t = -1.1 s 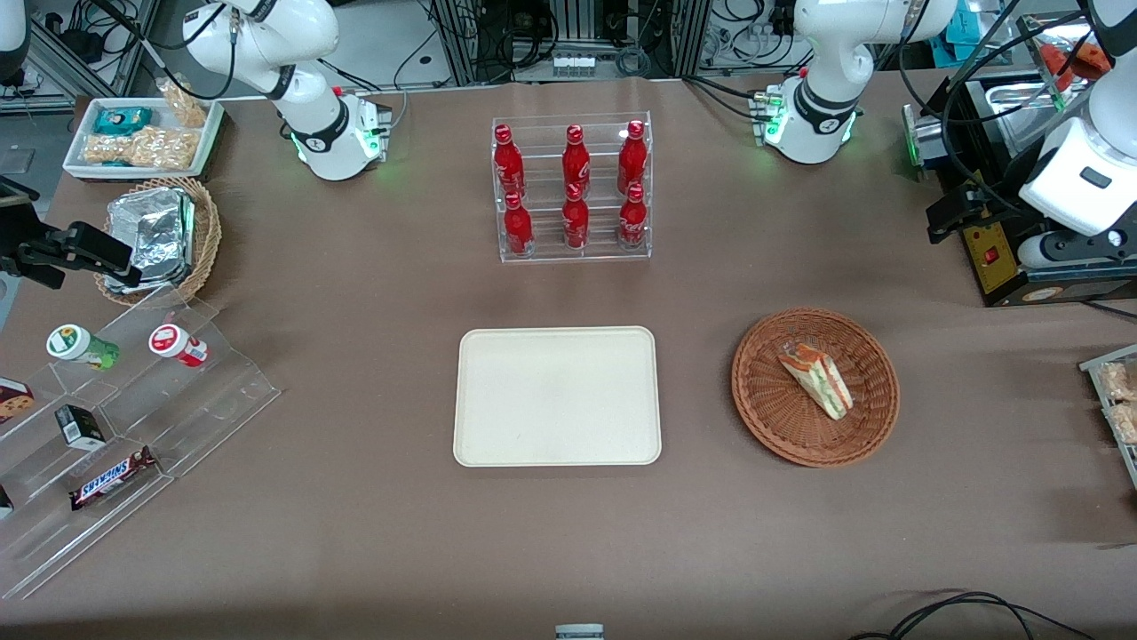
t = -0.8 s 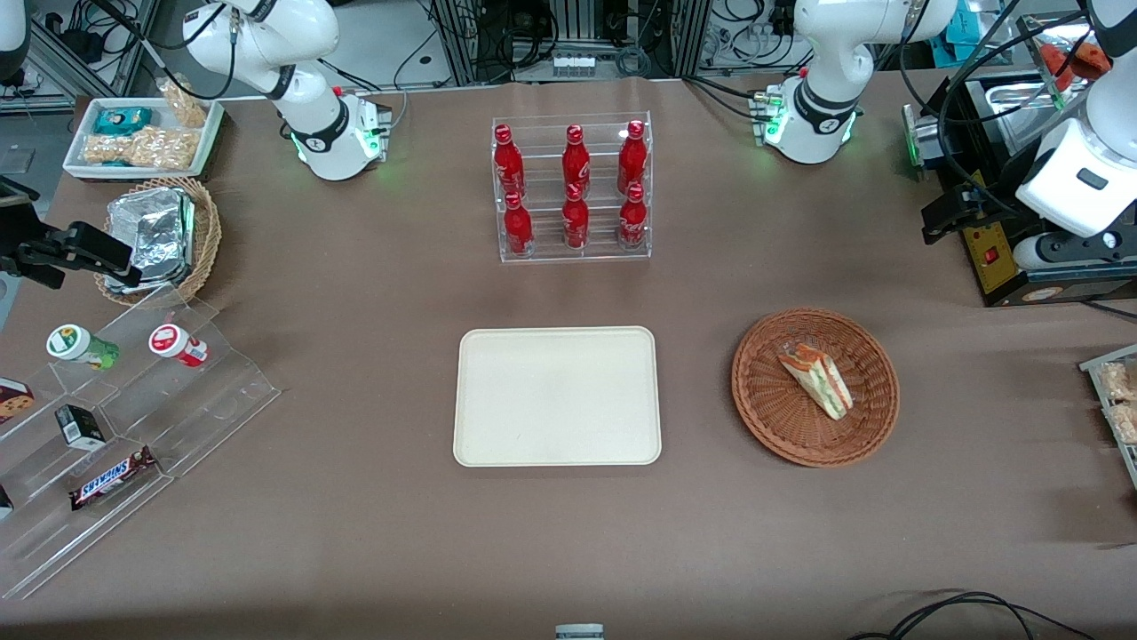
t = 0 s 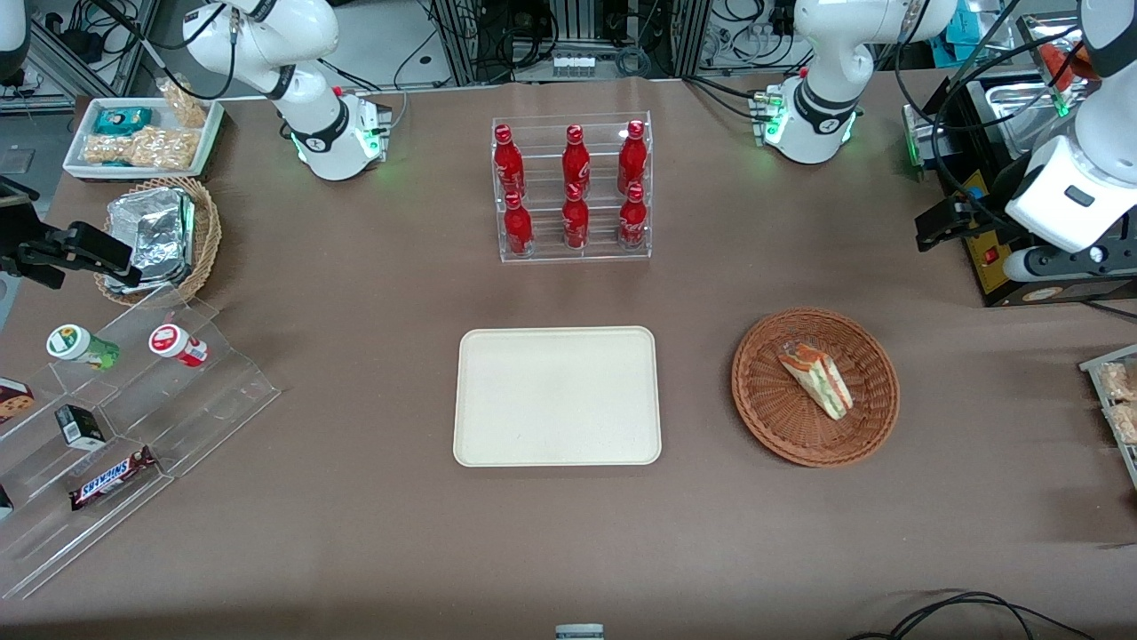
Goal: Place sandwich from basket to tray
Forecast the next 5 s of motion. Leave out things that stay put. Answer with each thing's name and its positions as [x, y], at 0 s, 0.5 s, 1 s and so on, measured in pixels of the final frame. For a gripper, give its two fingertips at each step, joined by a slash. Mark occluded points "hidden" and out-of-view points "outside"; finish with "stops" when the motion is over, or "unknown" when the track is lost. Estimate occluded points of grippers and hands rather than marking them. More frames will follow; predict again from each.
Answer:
wrapped triangular sandwich: [817, 379] [817, 379] [817, 379] [817, 379] [817, 379] [815, 379] [762, 385] [700, 392] [612, 402] [561, 401] [554, 400]
gripper: [923, 245]/[995, 238] [869, 301]/[931, 296] [828, 349]/[877, 332] [818, 362]/[850, 327] [804, 380]/[831, 343] [811, 373]/[822, 359] [808, 360]/[813, 354] [698, 380]/[705, 376] [606, 378]/[613, 377] [561, 382]/[568, 381] [549, 382]/[561, 380]

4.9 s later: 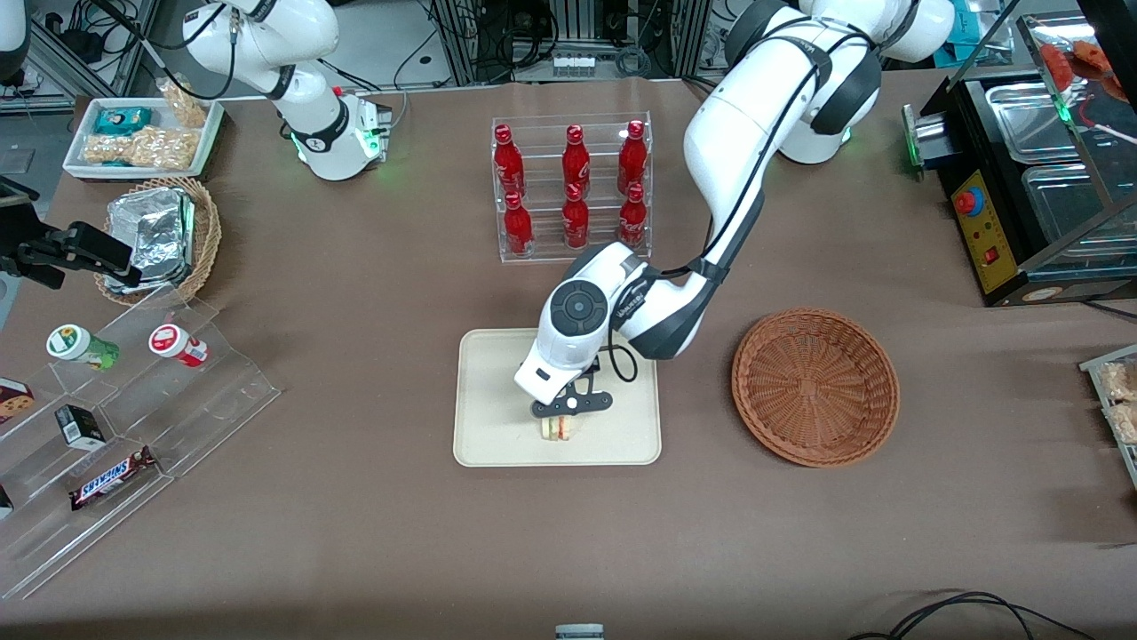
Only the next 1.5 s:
gripper: [552, 381]/[560, 380] [541, 370]/[581, 363] [624, 340]/[681, 322] [766, 329]/[824, 310]

